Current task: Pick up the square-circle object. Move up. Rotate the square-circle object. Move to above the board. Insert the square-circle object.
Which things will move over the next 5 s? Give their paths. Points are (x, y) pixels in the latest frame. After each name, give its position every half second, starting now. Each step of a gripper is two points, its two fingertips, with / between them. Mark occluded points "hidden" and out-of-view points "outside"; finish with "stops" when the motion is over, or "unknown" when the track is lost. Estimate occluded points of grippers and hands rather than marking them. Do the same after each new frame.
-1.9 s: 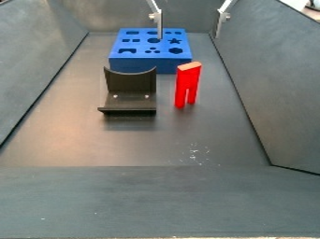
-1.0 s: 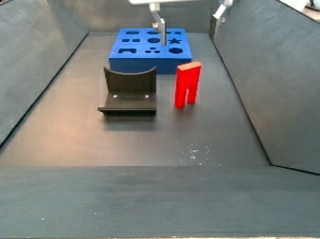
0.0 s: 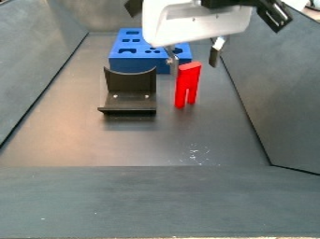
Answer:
red square-circle peg: (187, 83) (187, 83) (191, 83) (194, 83) (194, 79) (196, 60) (201, 36) (205, 12) (208, 3) (210, 4) (211, 5)
gripper: (177, 75)/(210, 66) (177, 86)/(208, 78) (185, 85)/(199, 81) (189, 84)/(202, 81) (188, 84)/(202, 80) (190, 65)/(205, 62) (193, 43)/(209, 40) (200, 6)/(217, 4) (200, 1)/(220, 0) (200, 1)/(221, 2) (201, 0)/(221, 3)

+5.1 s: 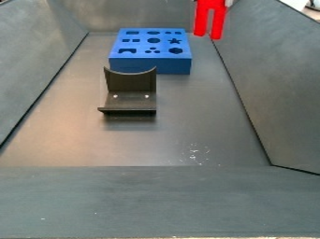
red square-circle peg: (211, 5) (212, 6) (213, 6) (213, 7) (213, 7) (212, 7) (212, 7) (211, 6) (211, 6) (208, 33) (203, 56)
gripper: (201, 0)/(221, 3) outside/(218, 4) outside/(215, 4) outside/(212, 4) outside/(208, 4) outside/(205, 3) outside/(202, 2) (220, 1)/(200, 1) (220, 1)/(200, 1) (216, 30)/(197, 30) (210, 56)/(193, 56)

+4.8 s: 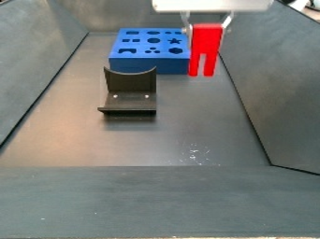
red square-circle peg: (205, 48) (202, 67) (199, 81) stops
gripper: (212, 48)/(194, 49) (208, 69)/(191, 70) (215, 76)/(180, 76) (220, 54)/(182, 53) (221, 46)/(184, 49) (217, 43)/(187, 52) (212, 41)/(193, 54) (206, 40)/(200, 56) (199, 39)/(207, 56) (193, 40)/(214, 56) (188, 41)/(220, 54)

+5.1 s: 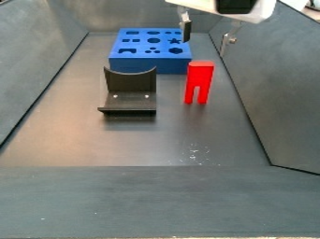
red square-circle peg: (199, 81) (199, 81) (199, 81) (199, 81) (198, 79) (196, 66) (193, 38) (189, 11) hidden hidden hidden
gripper: (187, 42)/(220, 54) (184, 44)/(223, 51) (183, 46)/(223, 48) (184, 58)/(222, 58) (182, 78)/(217, 78) (187, 66)/(203, 67) (183, 37)/(200, 39) (180, 1)/(199, 3) outside outside outside

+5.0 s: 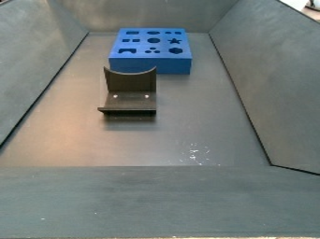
red square-circle peg: hidden hidden hidden hidden (167, 2) (168, 7) (169, 11) (171, 13) (174, 16) (176, 19) (178, 23)
gripper: outside outside outside outside outside (162, 3)/(173, 3) (163, 9)/(174, 9) (165, 11)/(176, 11) (168, 14)/(179, 14) (170, 15)/(181, 15) (172, 23)/(183, 22)

